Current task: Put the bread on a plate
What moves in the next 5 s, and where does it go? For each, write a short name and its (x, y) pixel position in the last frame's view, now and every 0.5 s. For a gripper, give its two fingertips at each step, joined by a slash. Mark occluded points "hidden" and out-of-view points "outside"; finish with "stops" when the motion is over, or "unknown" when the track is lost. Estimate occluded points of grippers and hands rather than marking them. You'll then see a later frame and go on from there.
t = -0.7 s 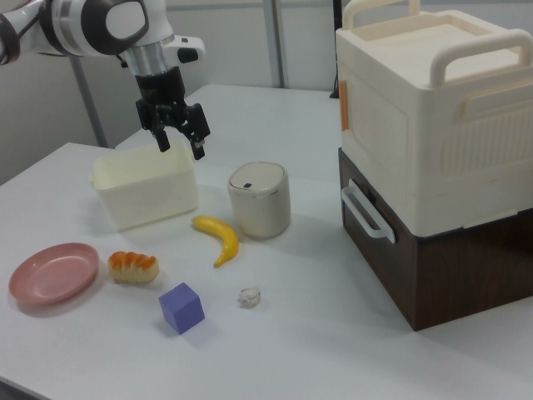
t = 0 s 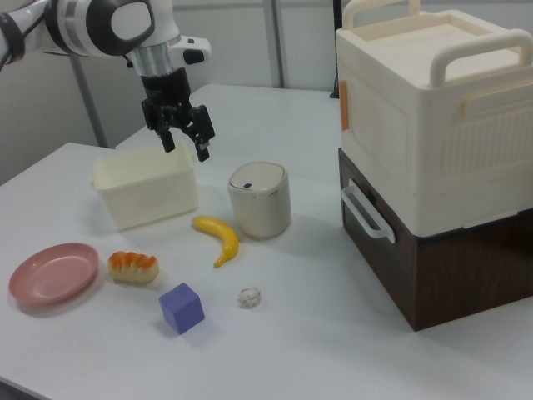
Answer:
bread roll with orange top: (133, 267) (133, 267) (133, 267) (133, 267) (133, 267) (133, 267) (133, 267) (134, 268) (136, 269) (134, 248) (112, 246)
gripper: (203, 160)/(173, 152) (203, 160)/(173, 152) (195, 163)/(161, 158) (173, 187)/(141, 180) (156, 229)/(138, 212) (146, 255)/(138, 240) (144, 268)/(135, 254) (142, 271)/(134, 260) (144, 270)/(142, 268) (152, 246)/(151, 245) (109, 235)/(107, 235)

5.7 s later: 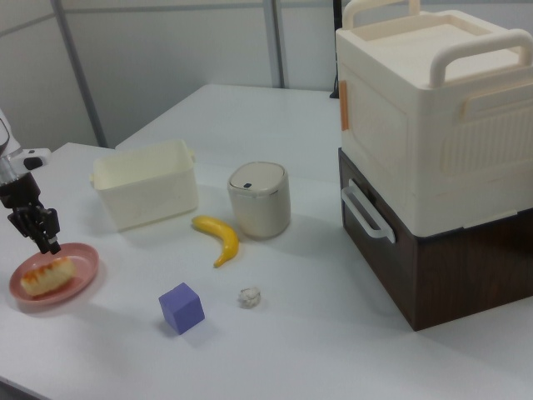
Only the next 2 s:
gripper: (57, 251)/(49, 251) (67, 240)/(43, 240) (135, 202)/(111, 198) (184, 165)/(156, 159) (195, 160)/(165, 151)

